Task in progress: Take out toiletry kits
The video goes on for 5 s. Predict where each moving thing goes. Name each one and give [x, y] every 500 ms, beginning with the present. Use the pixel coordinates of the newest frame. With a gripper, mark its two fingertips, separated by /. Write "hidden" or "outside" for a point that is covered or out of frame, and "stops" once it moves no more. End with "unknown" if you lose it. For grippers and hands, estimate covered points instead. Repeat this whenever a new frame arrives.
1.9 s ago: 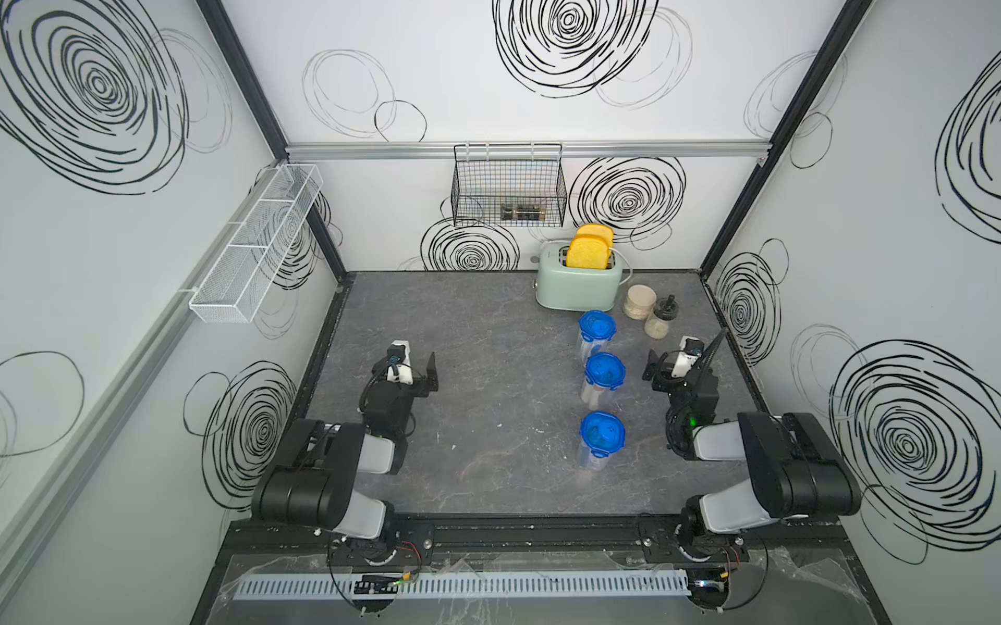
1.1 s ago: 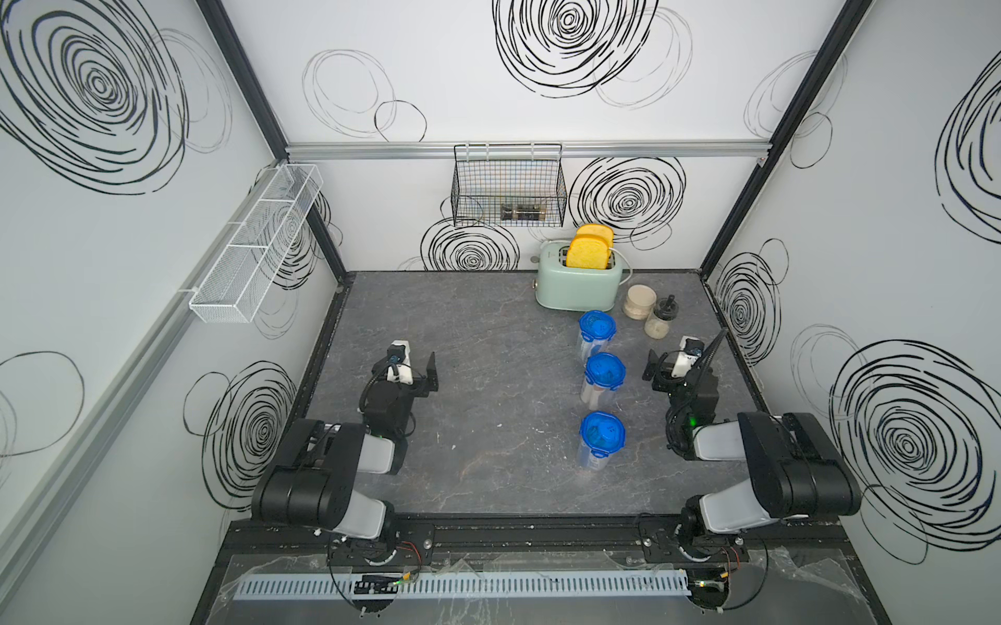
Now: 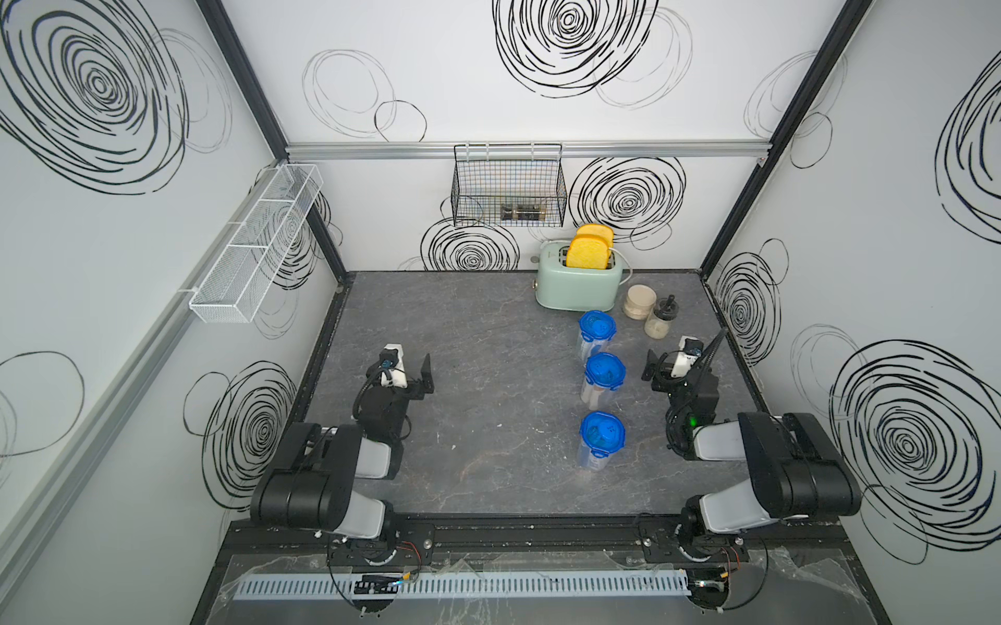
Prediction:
left gripper: [385, 355]/[429, 353] [385, 350]/[430, 347] [371, 314]/[421, 309] [417, 355]/[432, 344] [427, 374]/[441, 363] stops
right gripper: [649, 350]/[685, 350] [666, 330]/[705, 328] [685, 323]/[724, 328] [660, 315]/[677, 329] [595, 376]/[610, 386] [575, 416]/[592, 430] [579, 427]/[595, 443] [580, 431]/[597, 447] stops

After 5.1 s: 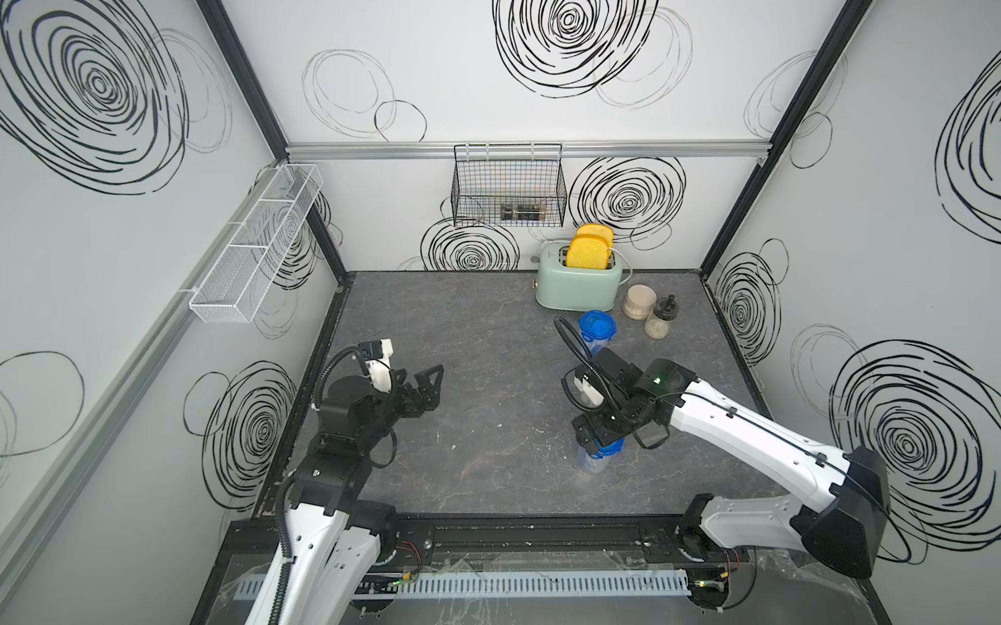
clear container with blue lid: [601, 442] [601, 443] [602, 443] [604, 443] [597, 437] [548, 410] [518, 390] stops
right gripper: [574, 436]/[593, 453] [573, 438]/[592, 455] [573, 440]/[591, 457] [574, 440]/[593, 456] [569, 431]/[587, 447] [525, 400]/[541, 415] [495, 379]/[509, 391] [489, 373]/[505, 385] [504, 367]/[520, 379] [520, 389]/[534, 404] [529, 394]/[542, 409]

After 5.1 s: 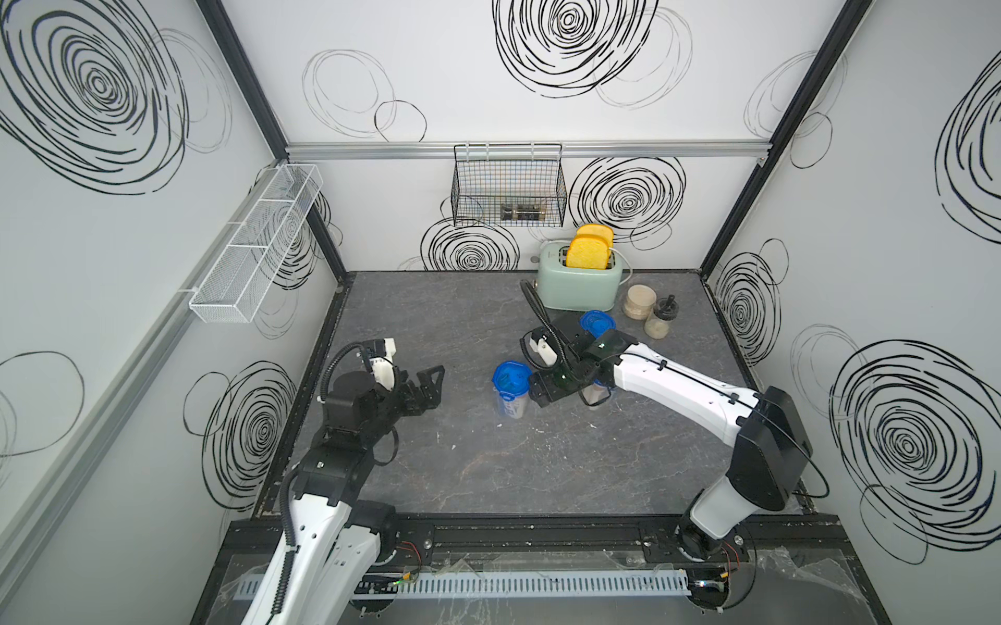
left gripper: [430, 375]/[444, 364] [430, 375]/[444, 364] [472, 380]/[485, 364] [521, 369]/[532, 358] stops
right gripper: [530, 392]/[543, 406] [533, 387]/[546, 402] [541, 384]/[560, 403] [552, 397]/[576, 417] [549, 405]/[574, 425] [541, 406]/[568, 427] [535, 408]/[562, 429] [526, 416]/[552, 436] [512, 422]/[537, 443] [507, 414]/[532, 438] [505, 413]/[530, 434]

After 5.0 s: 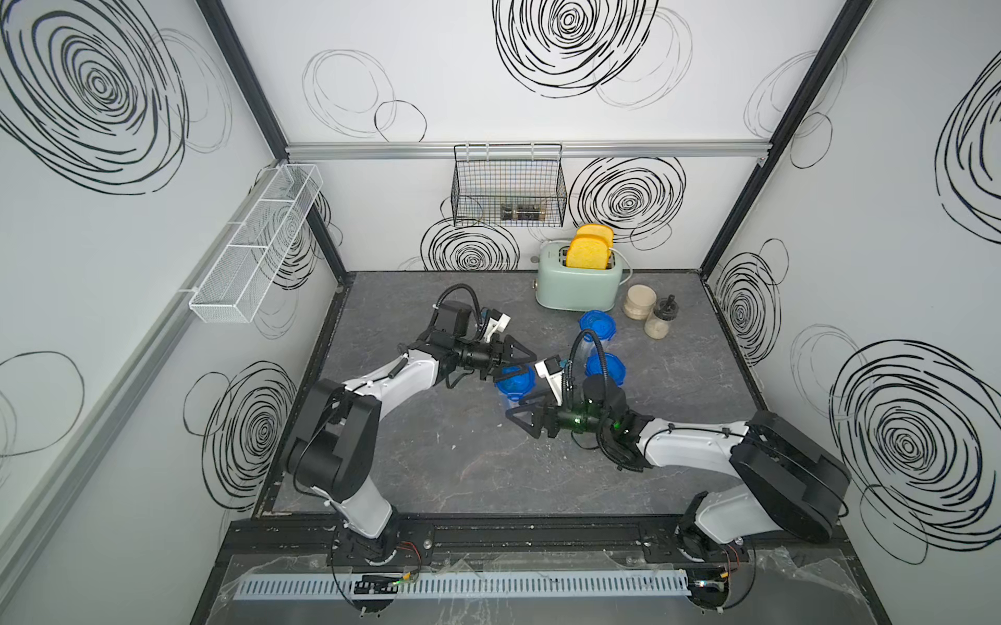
right gripper: [505, 413]/[530, 434] [506, 418]/[532, 438] [506, 421]/[525, 420] [506, 418]/[523, 408] [505, 411]/[526, 408] [504, 414]/[521, 407] [502, 420]/[515, 406] stops

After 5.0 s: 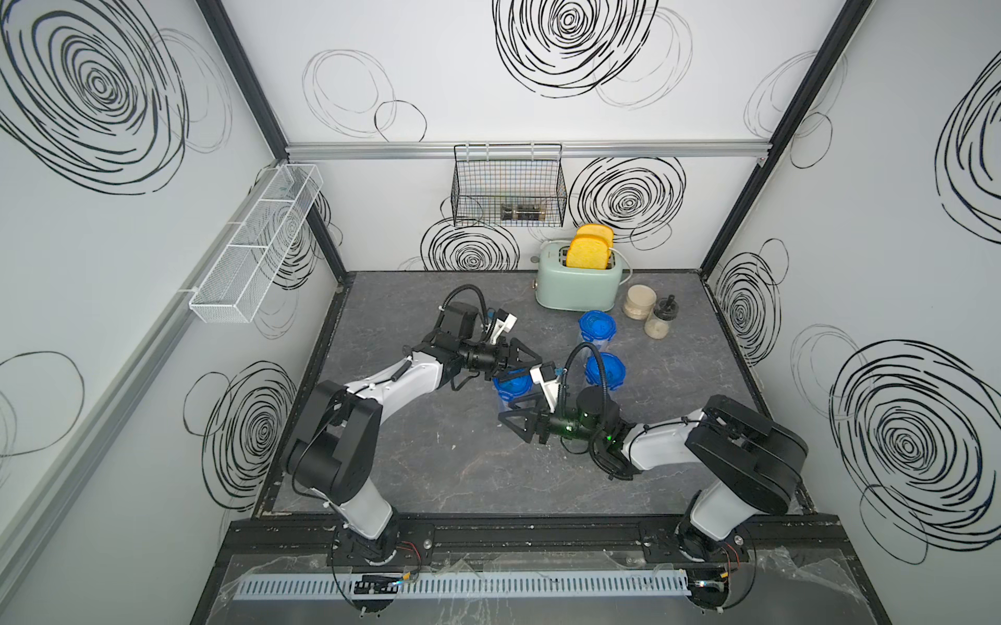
left gripper: [529, 372]/[543, 361] [529, 373]/[545, 361] [516, 365]/[530, 355] [496, 363]/[507, 356] [497, 387]/[508, 378] [501, 383]/[512, 375] [507, 382]/[518, 374] [515, 381]/[527, 372] stops
right gripper: [497, 416]/[510, 402] [500, 421]/[506, 402] [514, 407]/[523, 387] [522, 391]/[536, 374] [516, 398]/[530, 383] [506, 418]/[521, 401] [514, 424]/[528, 407] [533, 420]/[545, 404] [525, 421]/[539, 406] [510, 423]/[526, 411] [496, 426]/[514, 415]

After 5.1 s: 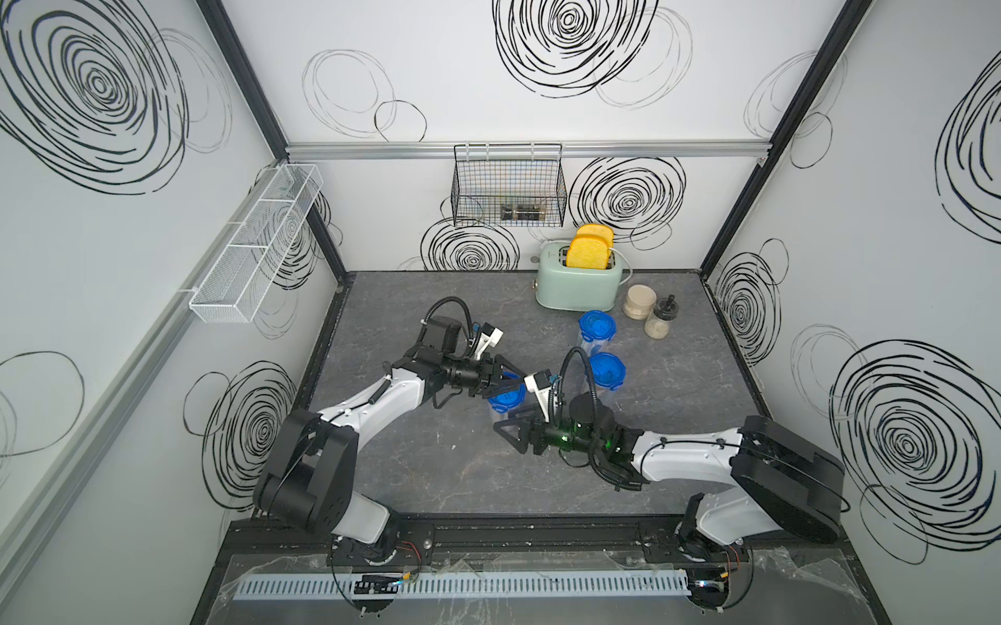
right gripper: [493, 427]/[511, 416] [489, 428]/[507, 415] [485, 433]/[499, 415] [481, 441]/[488, 417] [484, 436]/[496, 418] [484, 429]/[501, 418] [486, 430]/[503, 418] [492, 434]/[504, 418] [497, 436]/[507, 416] [502, 429]/[514, 412] [507, 423]/[521, 408]

